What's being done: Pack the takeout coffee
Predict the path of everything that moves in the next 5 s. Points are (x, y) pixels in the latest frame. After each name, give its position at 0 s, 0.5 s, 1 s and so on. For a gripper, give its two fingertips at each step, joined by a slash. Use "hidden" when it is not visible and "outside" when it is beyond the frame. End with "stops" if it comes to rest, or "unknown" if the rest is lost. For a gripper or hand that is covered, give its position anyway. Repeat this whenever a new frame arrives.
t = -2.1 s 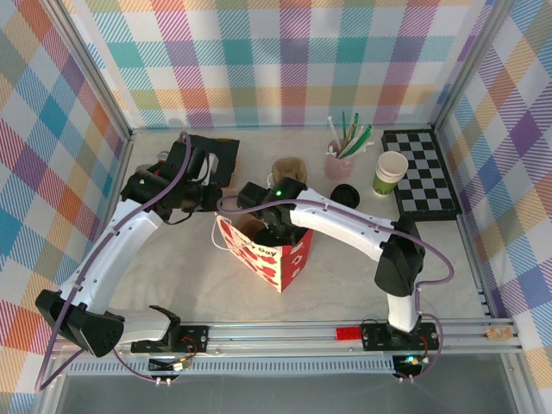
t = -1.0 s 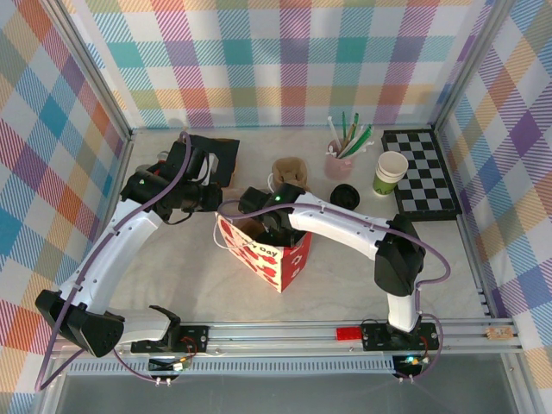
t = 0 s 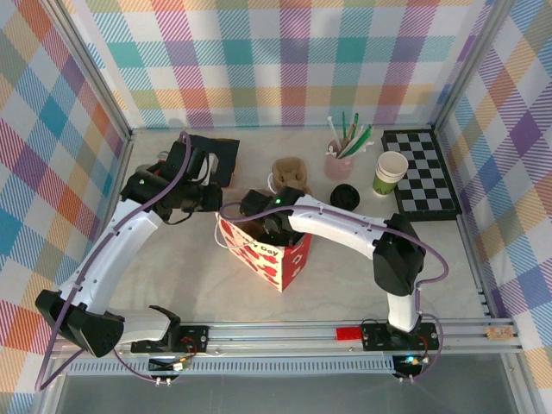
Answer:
red patterned paper bag: (267, 239) (267, 239) (267, 239) (268, 238) (269, 237) (270, 237) (270, 236) (270, 236) (270, 235) (273, 235) (277, 235)
robot's left gripper: (214, 198)/(217, 199) (214, 198)/(217, 199) (214, 198)/(217, 198) (214, 197)/(217, 197) (213, 197)/(217, 197) (214, 196)/(217, 197) (214, 196)/(217, 196) (214, 196)/(217, 196) (213, 193)/(218, 193) (212, 191)/(222, 191) (216, 188)/(231, 188)

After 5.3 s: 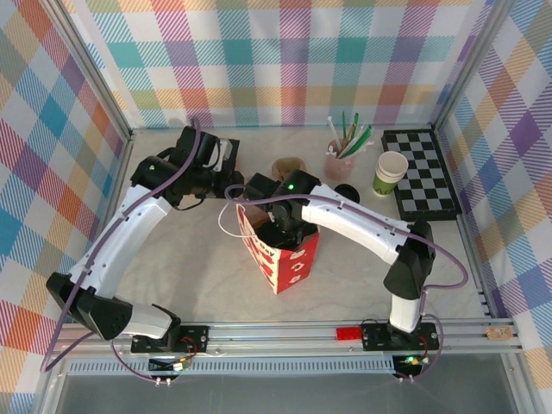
robot's left gripper: (224, 185)/(240, 186) (233, 188)/(242, 188) (237, 188)/(238, 188) (236, 188)/(237, 188) (236, 188)/(237, 188) (234, 188)/(235, 188) stops
robot's right gripper: (273, 247)/(299, 234) (275, 250)/(301, 237) (276, 253)/(301, 240) (277, 255)/(302, 242) (277, 256)/(302, 243) (276, 258)/(301, 245) (276, 259)/(301, 246) (276, 260)/(300, 247) (276, 261)/(300, 249) stops

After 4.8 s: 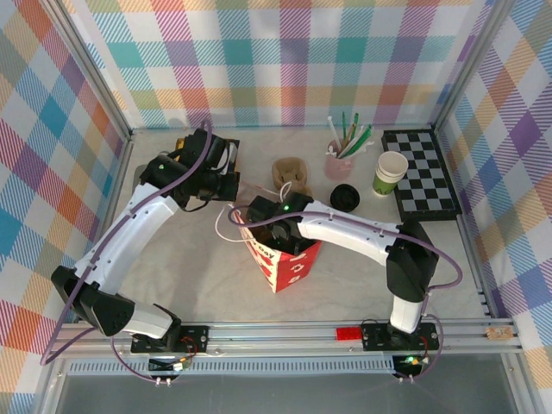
robot's left gripper: (231, 188)/(232, 188) (230, 188)/(231, 188) (230, 188)/(231, 188) (230, 188)/(231, 188) (229, 187)/(230, 187) (228, 187)/(229, 187) (228, 187)/(229, 187) (227, 187)/(230, 187) (219, 185)/(236, 187) stops

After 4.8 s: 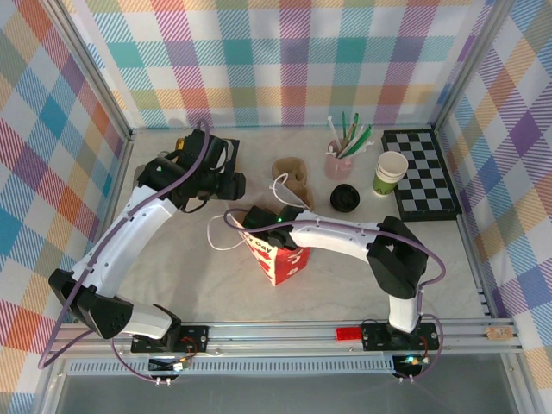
robot's left gripper: (218, 184)/(239, 186) (216, 183)/(240, 185) (215, 182)/(239, 184) (216, 182)/(240, 184) (216, 182)/(240, 185) (214, 179)/(238, 181) (213, 177)/(238, 179) (211, 177)/(239, 179) (208, 175)/(238, 178) (199, 171)/(236, 172) (196, 172)/(232, 173)
robot's right gripper: (274, 262)/(296, 249) (273, 261)/(296, 249) (268, 262)/(295, 247) (267, 263)/(294, 247) (267, 261)/(294, 245) (265, 255)/(293, 238) (266, 250)/(294, 233) (267, 247)/(297, 229) (269, 245)/(299, 226) (267, 240)/(297, 220) (264, 229)/(295, 209)

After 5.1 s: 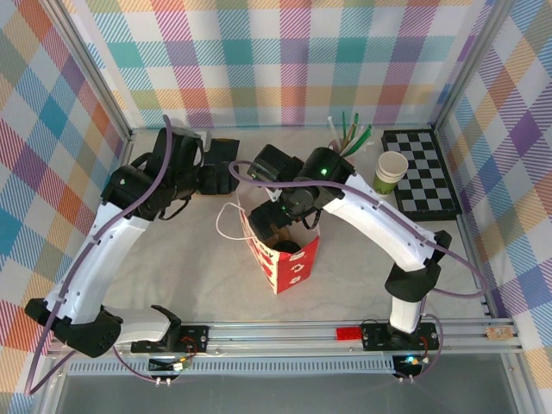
robot's left gripper: (195, 172)/(232, 173) (183, 172)/(221, 172) (175, 182)/(214, 183) (159, 201)/(191, 193) (164, 214)/(186, 198) (165, 212)/(187, 197) (165, 212)/(186, 198) (166, 212)/(186, 199) (166, 210)/(184, 198) (164, 206)/(181, 196) (163, 207)/(179, 197)
robot's right gripper: (263, 228)/(295, 208) (273, 220)/(305, 196) (319, 173)/(356, 158) (343, 145)/(369, 141) (331, 156)/(348, 153) (324, 151)/(338, 149) (325, 152)/(336, 150) (330, 147)/(333, 147) (335, 146)/(335, 146) (344, 129)/(344, 129) (350, 122)/(351, 122)

